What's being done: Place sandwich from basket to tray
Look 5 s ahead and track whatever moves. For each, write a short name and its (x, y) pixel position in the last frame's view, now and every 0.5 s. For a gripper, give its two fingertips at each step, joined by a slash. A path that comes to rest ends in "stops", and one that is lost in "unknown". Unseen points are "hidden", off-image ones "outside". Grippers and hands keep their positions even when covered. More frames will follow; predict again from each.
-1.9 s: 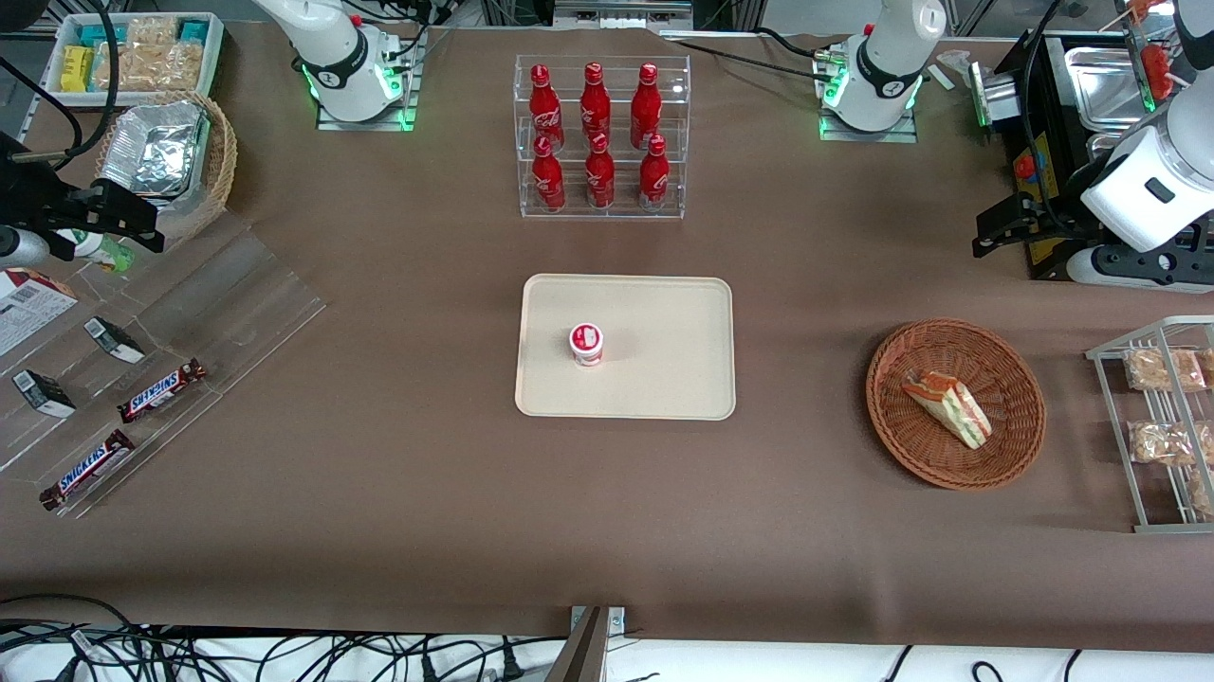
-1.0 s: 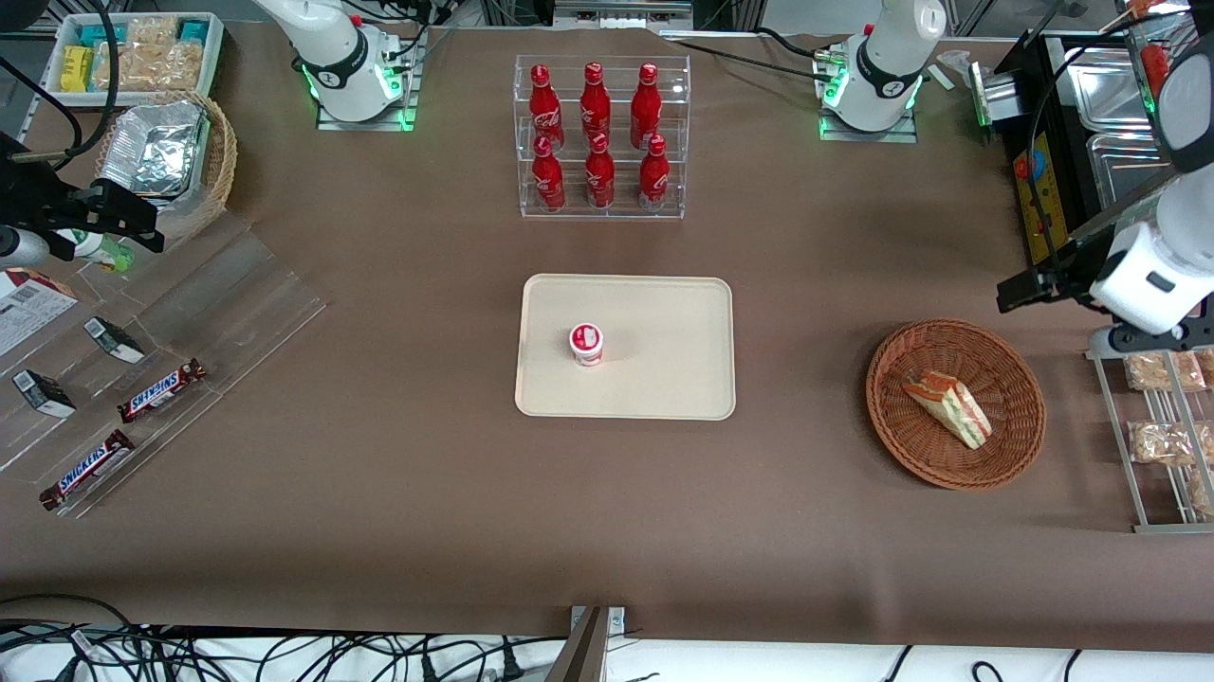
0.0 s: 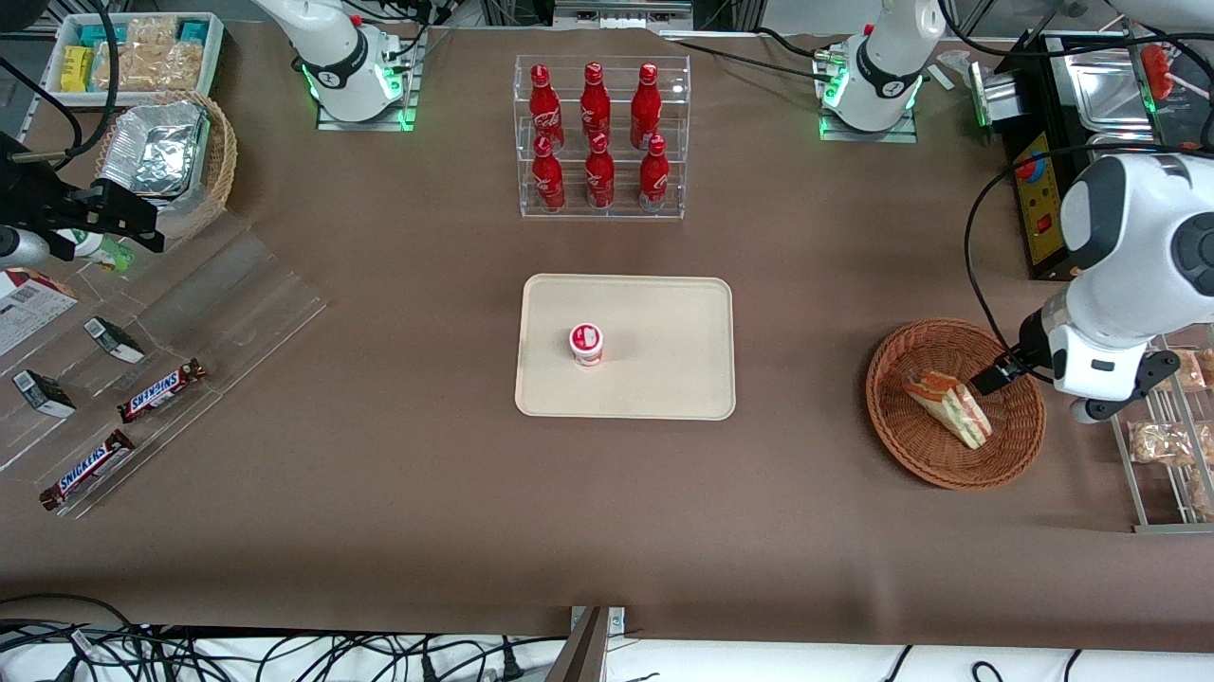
wrapped triangular sandwich: (950, 407) (950, 407) (950, 407) (950, 407) (957, 407) (966, 407) (1002, 396) (978, 377) (914, 348) (844, 328) (776, 324)
gripper: (978, 384)/(1025, 351) (955, 403)/(995, 367) (938, 416)/(976, 380) (926, 419)/(963, 385) (925, 414)/(960, 387) (947, 406)/(962, 396) (1001, 387)/(1013, 382) (973, 367)/(986, 366) (920, 321)/(932, 325) (843, 295)/(855, 300) (772, 290)/(785, 293)

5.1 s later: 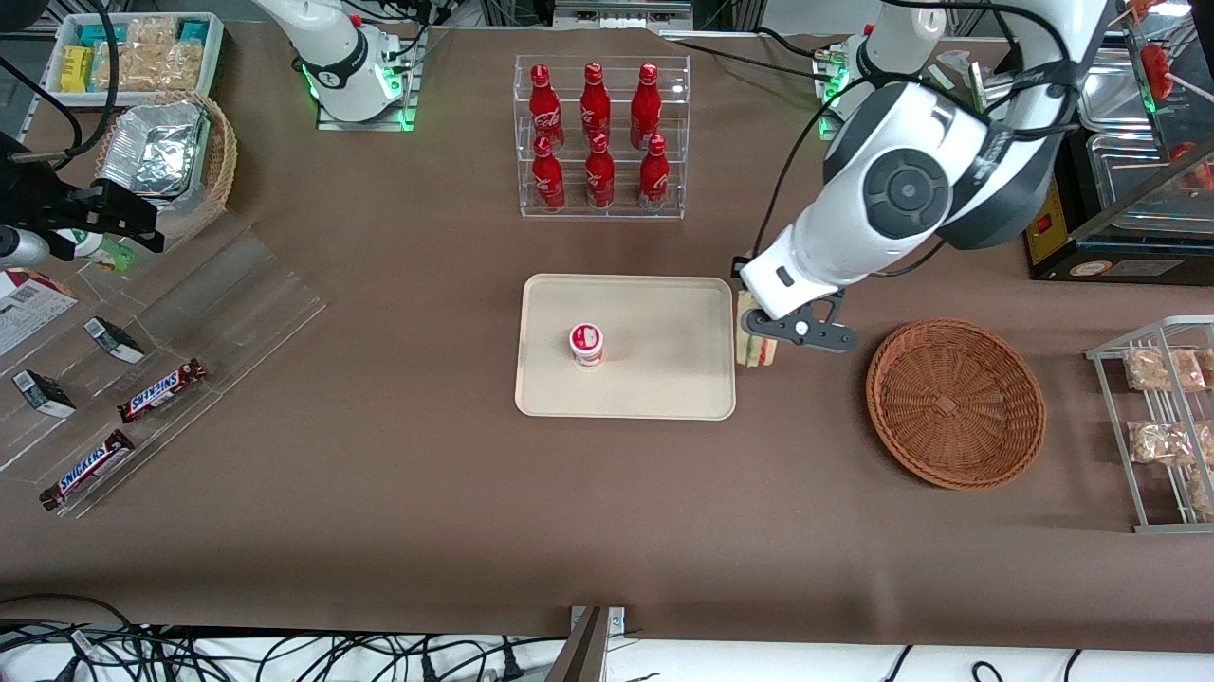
wrapped triangular sandwich: (757, 324) (724, 325) (696, 329) (683, 336) stops
gripper: (753, 293)/(766, 296) (714, 296)/(725, 299) (686, 305)/(697, 307) (676, 316)/(684, 317) (674, 325)/(682, 326) (669, 327)/(696, 330) (666, 337)/(719, 340) (730, 362)/(791, 353) (792, 369)/(856, 352) (830, 372)/(895, 355) (924, 323)/(996, 313)

